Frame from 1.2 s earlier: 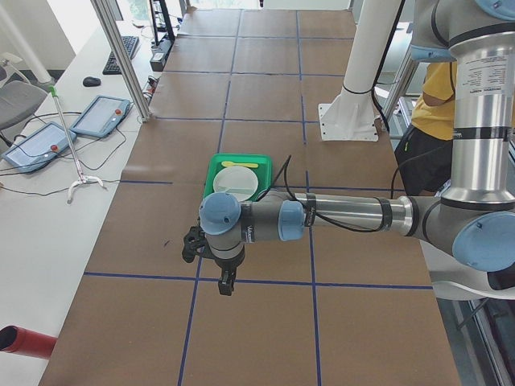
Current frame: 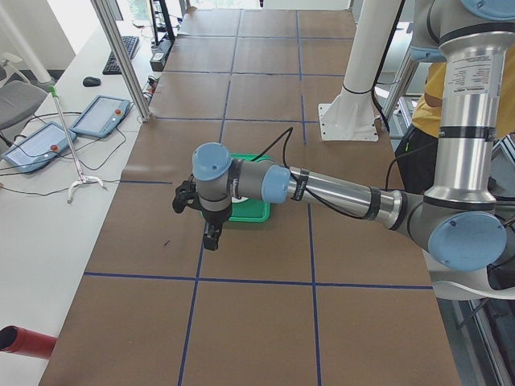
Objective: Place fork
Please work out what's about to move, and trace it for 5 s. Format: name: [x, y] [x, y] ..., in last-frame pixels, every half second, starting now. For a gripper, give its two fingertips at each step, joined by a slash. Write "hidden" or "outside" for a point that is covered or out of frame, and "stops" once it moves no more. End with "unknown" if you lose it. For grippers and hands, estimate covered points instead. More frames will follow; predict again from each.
pale plastic fork: hidden [235, 191] [235, 191] [235, 191] [235, 191] [235, 191] [233, 190] [229, 191] [232, 208] stops
black robot gripper: [210, 250]/[212, 244] [220, 202]/[221, 197] [226, 195]/[227, 191] [231, 193]/[232, 189] [235, 194]/[235, 190] [235, 193]/[236, 190] [234, 192]/[234, 189] [231, 193]/[231, 191] [232, 211]/[232, 208] [230, 213]/[231, 210] [228, 215]/[229, 211]

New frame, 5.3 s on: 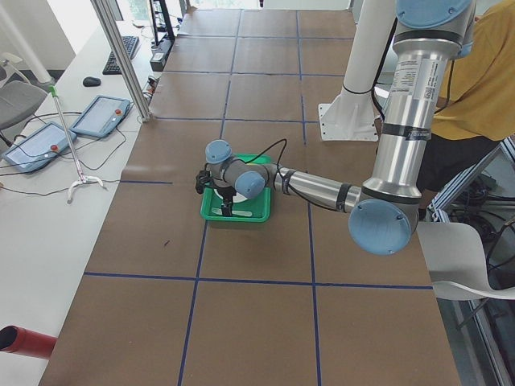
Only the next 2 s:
black robot gripper: [227, 216]/[228, 211] [216, 250]/[218, 245] [207, 282]/[209, 277] [214, 292]/[216, 287] [220, 301]/[222, 295]

